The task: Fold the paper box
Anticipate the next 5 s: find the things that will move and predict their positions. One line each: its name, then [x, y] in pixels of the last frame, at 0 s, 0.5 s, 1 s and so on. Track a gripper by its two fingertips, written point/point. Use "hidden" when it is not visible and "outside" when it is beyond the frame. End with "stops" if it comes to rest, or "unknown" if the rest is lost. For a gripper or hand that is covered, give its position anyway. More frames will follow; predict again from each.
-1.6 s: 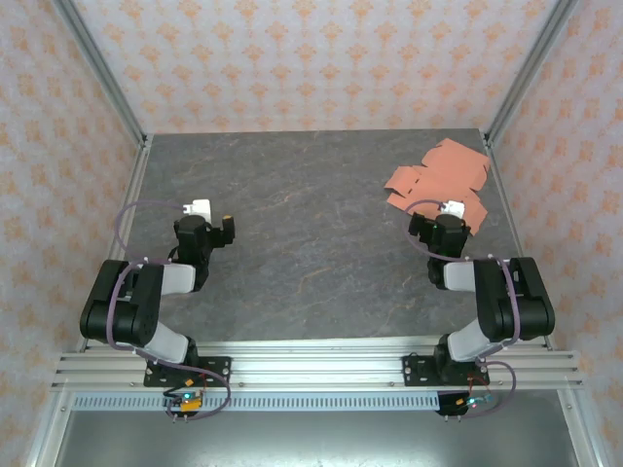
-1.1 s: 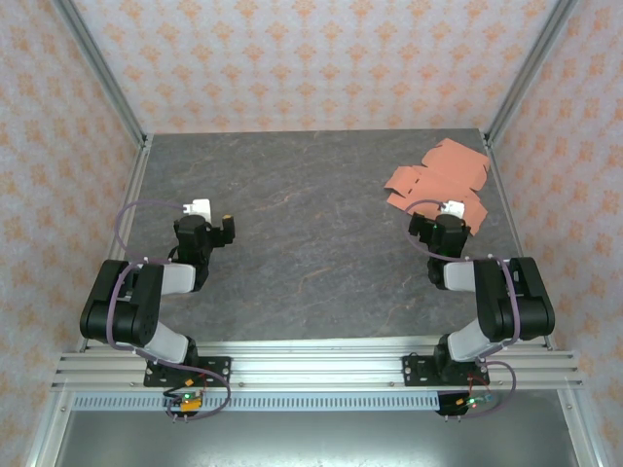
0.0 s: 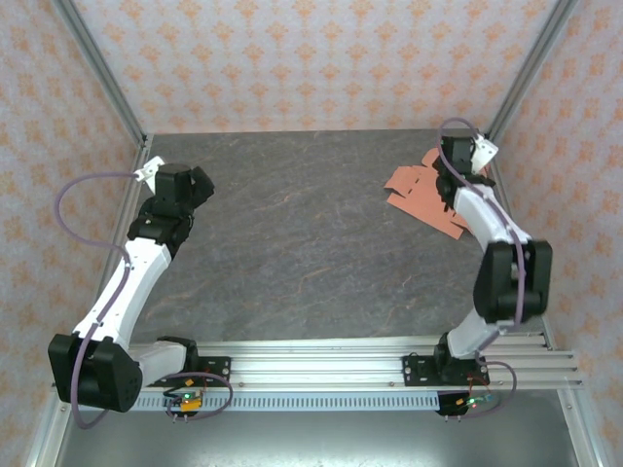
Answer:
salmon-pink paper box: [443, 187] [443, 187] [443, 187] [426, 193] [394, 210] [381, 216] [359, 211] [331, 203] [330, 204] [323, 206] [314, 210]
robot's left gripper: [163, 199]/[195, 177] [194, 210]/[227, 195] [190, 213]/[225, 200] [193, 216]/[226, 201] [216, 215]/[248, 203] [262, 218]/[295, 214] [263, 216]/[296, 210] [262, 209]/[296, 204] [261, 225]/[294, 220] [263, 226]/[295, 220] [273, 229]/[302, 220]
robot's right gripper: [453, 160]/[482, 181] [401, 166]/[427, 181] [388, 151]/[415, 163] [373, 165]/[396, 178] [325, 187]/[347, 202] [410, 196]/[433, 218] [385, 216]/[410, 233] [349, 206]/[376, 216] [345, 215]/[363, 219] [333, 225]/[344, 230] [325, 230]/[330, 234]

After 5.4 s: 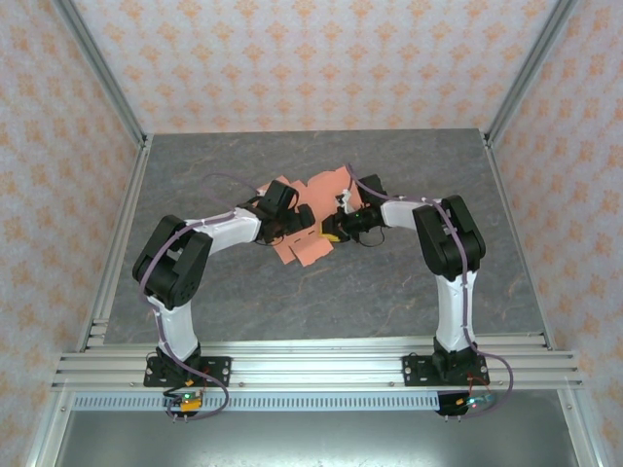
salmon-pink paper box: [309, 212] [314, 210] [323, 197] [332, 184] [331, 199] [331, 199] [330, 204] [325, 225] [322, 229] [322, 231] [328, 221]
robot's left gripper: [280, 231]/[307, 219] [266, 211]/[294, 195] [213, 201]/[236, 176] [212, 219]/[231, 193] [219, 219]/[239, 194] [236, 217]/[260, 197] [237, 211]/[262, 195] [249, 210]/[275, 201] [263, 218]/[280, 214] [277, 218]/[278, 218] [288, 207]/[289, 207]
robot's right gripper: [319, 235]/[321, 236] [327, 231]/[327, 231] [344, 191]/[344, 191] [337, 247]/[348, 231] [364, 179]/[393, 180] [375, 180]/[393, 186] [369, 184]/[371, 184] [365, 194]/[366, 194] [362, 198]/[363, 198] [361, 190]/[375, 193] [358, 164]/[368, 188]

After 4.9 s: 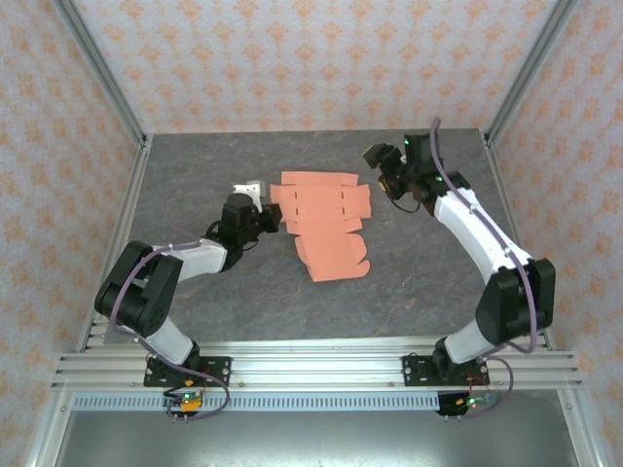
salmon-pink paper box: [325, 221] [341, 222] [341, 224] [342, 225] [349, 232] [349, 219] [345, 211] [341, 206] [337, 204] stops
robot's left gripper: [279, 207]/[279, 207] [299, 203]/[299, 204] [297, 207]/[298, 208] [291, 207]/[292, 208] [275, 214]/[291, 217] [256, 216]/[274, 214] [278, 191]/[300, 192] [287, 204]/[310, 207] [283, 216]/[305, 219] [260, 222]/[285, 225] [268, 225]/[293, 231]
robot's right gripper: [366, 159]/[379, 179] [353, 178]/[359, 204] [344, 171]/[348, 194] [342, 179]/[343, 184] [341, 189]/[341, 189] [336, 187]/[336, 187] [334, 183]/[334, 183] [334, 182]/[334, 182] [332, 188]/[332, 188] [328, 184]/[328, 184] [327, 183]/[327, 183]

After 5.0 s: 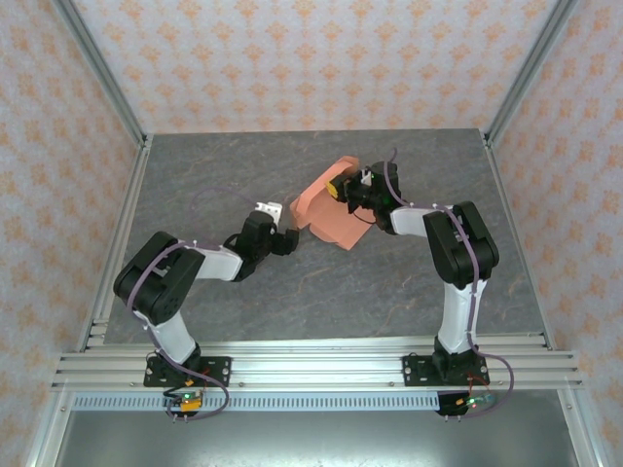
salmon-pink paper box: [336, 203] [337, 204] [337, 209] [337, 212] [339, 216] [337, 224] [333, 235] [326, 245] [324, 249] stops
robot's left gripper: [268, 225]/[293, 231] [289, 214]/[306, 220] [293, 214]/[307, 219] [297, 213]/[312, 216] [299, 219]/[316, 222] [302, 215]/[309, 216] [304, 217]/[309, 218] [307, 219]/[311, 220] [310, 220]/[316, 222] stops
robot's right gripper: [327, 183]/[327, 183] [327, 187]/[327, 187] [325, 190]/[325, 190] [322, 191]/[322, 191] [327, 196]/[327, 196] [326, 198]/[326, 198] [334, 203]/[337, 216] [364, 165]/[379, 174] [333, 206]/[346, 209] [323, 212]/[334, 215] [335, 209]/[346, 212]

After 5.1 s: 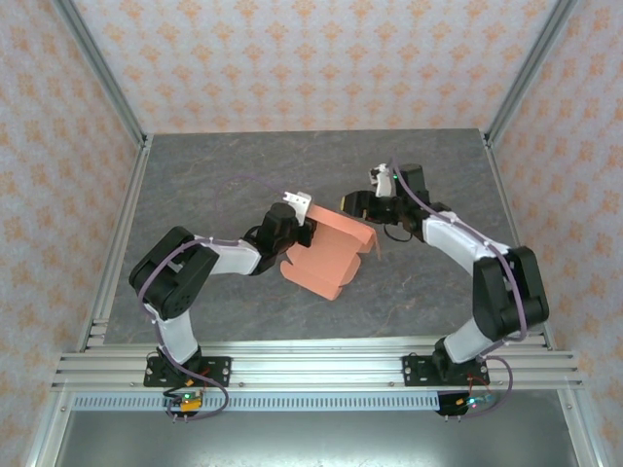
salmon-pink paper box: [327, 250] [320, 244] [313, 237] [310, 237] [310, 240] [311, 242] [313, 242] stops
robot's left gripper: [312, 217]/[314, 217] [295, 212]/[296, 212] [298, 214]/[300, 214] [300, 213]/[301, 213] [298, 216]/[300, 216] [295, 220]/[296, 220] [291, 218]/[292, 217] [300, 222]/[301, 222] stops
robot's right gripper: [341, 205]/[352, 208] [370, 196]/[382, 198] [342, 216]/[353, 210] [331, 215]/[341, 208] [335, 223]/[347, 209] [330, 229]/[344, 210] [326, 230]/[343, 206] [331, 239]/[343, 213] [349, 217]/[366, 195] [352, 224]/[362, 209] [337, 222]/[346, 209]

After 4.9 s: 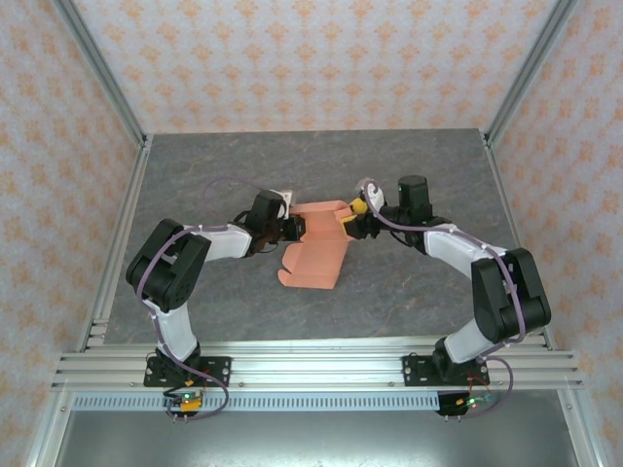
salmon-pink paper box: [316, 243] [313, 241] [316, 235] [317, 233] [318, 233] stops
robot's left gripper: [303, 226]/[304, 226] [297, 222]/[298, 222] [285, 219]/[287, 218] [283, 220]/[285, 219] [283, 220]/[285, 219] [284, 220]/[286, 219] stops
robot's right gripper: [340, 221]/[348, 208] [326, 221]/[339, 209] [326, 199]/[336, 195] [330, 194]/[331, 194] [325, 195]/[339, 192] [322, 195]/[340, 186] [324, 185]/[333, 181] [331, 183]/[334, 183] [328, 195]/[346, 187] [329, 201]/[343, 188] [328, 186]/[332, 184]

